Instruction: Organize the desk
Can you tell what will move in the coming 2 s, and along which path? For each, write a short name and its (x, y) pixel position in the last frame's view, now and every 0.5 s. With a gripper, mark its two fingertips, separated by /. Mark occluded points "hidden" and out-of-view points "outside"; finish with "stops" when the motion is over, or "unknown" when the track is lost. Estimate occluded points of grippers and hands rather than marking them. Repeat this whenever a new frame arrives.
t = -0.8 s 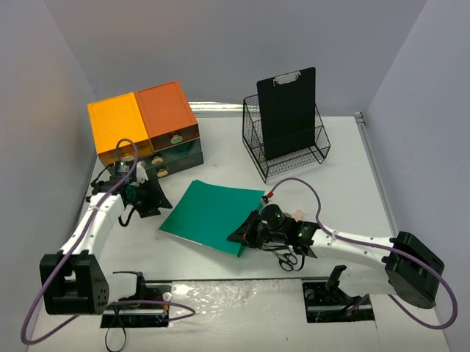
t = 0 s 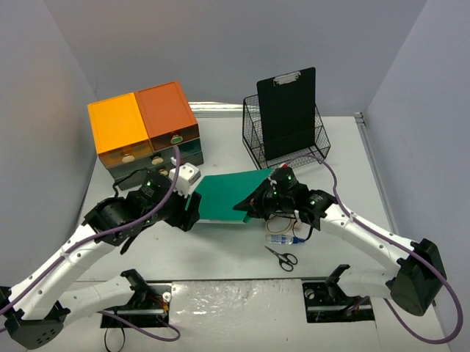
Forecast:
green folder: (228, 197) (226, 189) (224, 181) (224, 182) (230, 182)
robot's left gripper: (184, 206)/(197, 214) (196, 209)/(206, 222) (204, 199)/(215, 215) (222, 191)/(230, 205) (227, 192)/(228, 194)
robot's right gripper: (234, 208)/(234, 208) (234, 190)/(234, 190) (235, 182)/(235, 182) (236, 185)/(236, 185) (240, 187)/(240, 187)

